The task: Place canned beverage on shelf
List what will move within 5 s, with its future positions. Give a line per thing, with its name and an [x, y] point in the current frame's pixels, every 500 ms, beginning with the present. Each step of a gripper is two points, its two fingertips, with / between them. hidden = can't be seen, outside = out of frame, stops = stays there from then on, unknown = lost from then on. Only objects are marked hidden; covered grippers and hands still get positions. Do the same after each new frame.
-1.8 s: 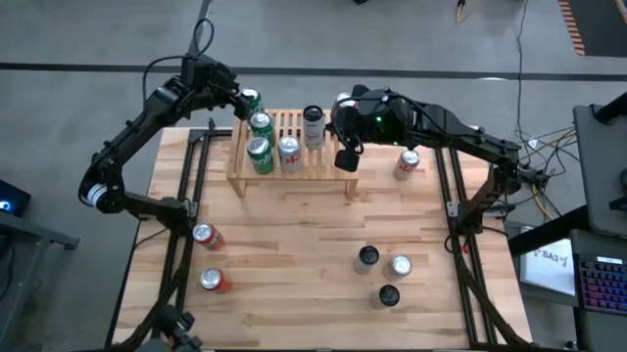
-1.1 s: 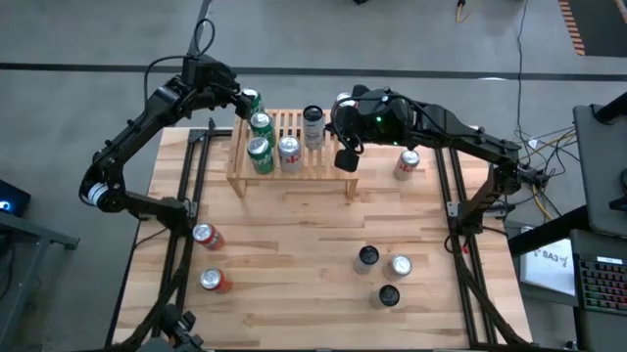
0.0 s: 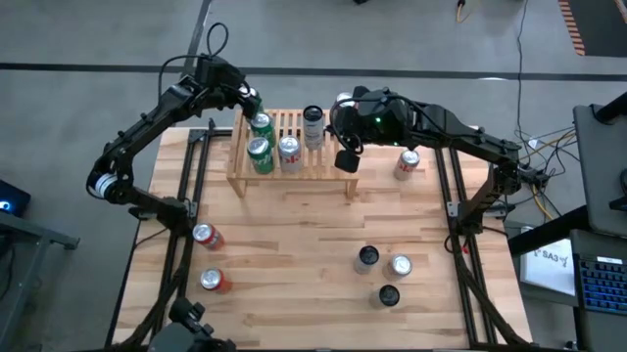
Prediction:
robot's left gripper: [245, 88]/[260, 99] [250, 88]/[263, 99] [250, 85]/[263, 96] [257, 83]/[268, 95] [259, 85]/[271, 97] [261, 87]/[272, 100] stops

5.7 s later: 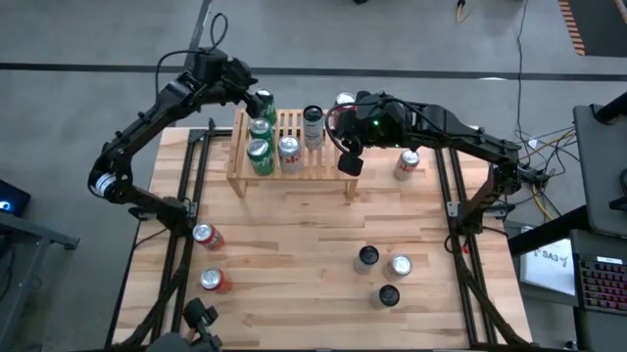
robot's left gripper: [258, 82]/[271, 97] [256, 97]/[262, 112] [249, 126]/[253, 138] [264, 107]/[265, 108] [273, 98]/[273, 98] [266, 94]/[266, 94] [263, 95]/[263, 95] [269, 96]/[269, 96] [266, 101]/[266, 101] [262, 100]/[262, 100] [260, 131]/[260, 131]
robot's right gripper: [332, 135]/[332, 135] [332, 136]/[332, 136] [326, 160]/[326, 160] [328, 175]/[328, 175] [340, 164]/[340, 164] stops

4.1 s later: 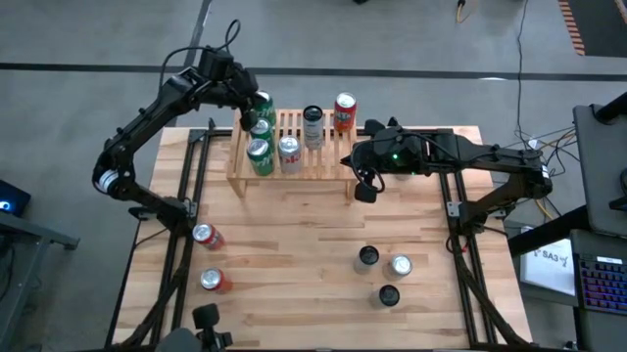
robot's left gripper: [266, 101]/[266, 101] [262, 102]/[262, 102] [260, 137]/[260, 137] [258, 133]/[258, 133] [260, 128]/[260, 128] [253, 139]/[253, 139] [259, 178]/[259, 178] [258, 167]/[258, 167] [261, 165]/[261, 165] [244, 155]/[244, 155] [250, 155]/[250, 155]
robot's right gripper: [341, 162]/[341, 162] [341, 162]/[341, 162] [340, 163]/[340, 162] [339, 163]/[339, 163] [339, 163]/[339, 163] [339, 166]/[339, 166] [338, 183]/[338, 183] [338, 185]/[338, 185] [338, 185]/[338, 185] [336, 187]/[336, 187] [333, 189]/[333, 189]

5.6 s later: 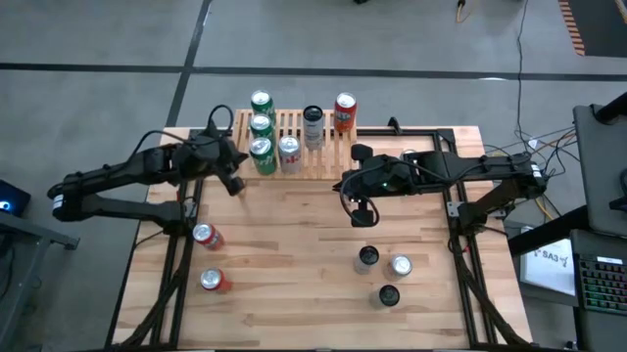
robot's left gripper: [248, 155]/[248, 155] [256, 166]/[256, 166] [271, 200]/[271, 200] [275, 207]/[275, 207] [275, 215]/[275, 215] stops
robot's right gripper: [333, 189]/[333, 189] [331, 188]/[331, 188] [330, 225]/[330, 225] [375, 250]/[375, 250] [401, 255]/[401, 255] [387, 264]/[392, 257] [368, 263]/[384, 248] [363, 263]/[380, 248] [358, 266]/[375, 251] [358, 263]/[372, 250] [354, 257]/[365, 246]

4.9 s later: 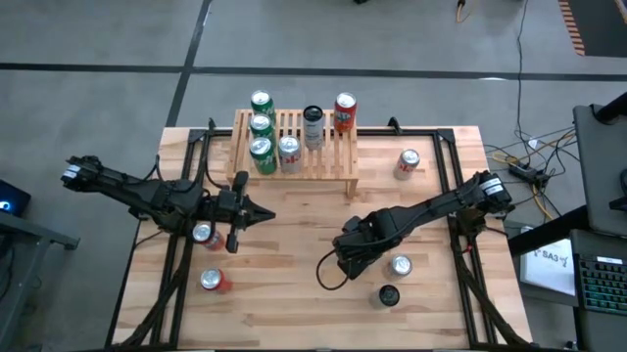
tall silver can with black top: hidden [329, 242] [307, 229] [303, 228] [300, 242] [298, 256] [297, 261] [297, 259] [297, 252] [298, 244] [299, 236]
robot's left gripper: [275, 216]/[275, 216] [291, 227]/[291, 229] [301, 221]/[300, 245] [303, 219]/[304, 245] [302, 223]/[303, 240] [305, 243]/[302, 263] [301, 265]/[294, 285] [303, 252]/[299, 273] [302, 231]/[303, 250] [302, 227]/[304, 246] [300, 221]/[304, 246]
robot's right gripper: [358, 260]/[369, 249] [330, 244]/[338, 231] [313, 233]/[319, 218] [305, 231]/[310, 216] [301, 236]/[306, 213] [306, 242]/[302, 214] [315, 271]/[301, 246] [312, 269]/[299, 243] [304, 263]/[294, 235] [299, 255]/[292, 235] [297, 249]/[291, 229]

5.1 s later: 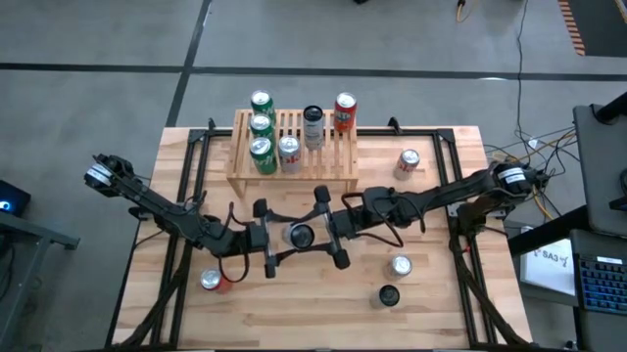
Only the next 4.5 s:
tall silver can with black top: [299, 235] [311, 204] [327, 169] [319, 159] [317, 156] stops
robot's left gripper: [300, 220]/[304, 246] [295, 208]/[303, 236] [279, 198]/[286, 226] [263, 186]/[272, 213] stops
robot's right gripper: [297, 246]/[292, 226] [303, 220]/[301, 199] [323, 162]/[328, 146] [311, 155]/[316, 142] [309, 150]/[317, 137] [310, 147]/[318, 134] [309, 150]/[318, 136] [310, 150]/[318, 137] [310, 150]/[319, 136] [310, 148]/[321, 132]

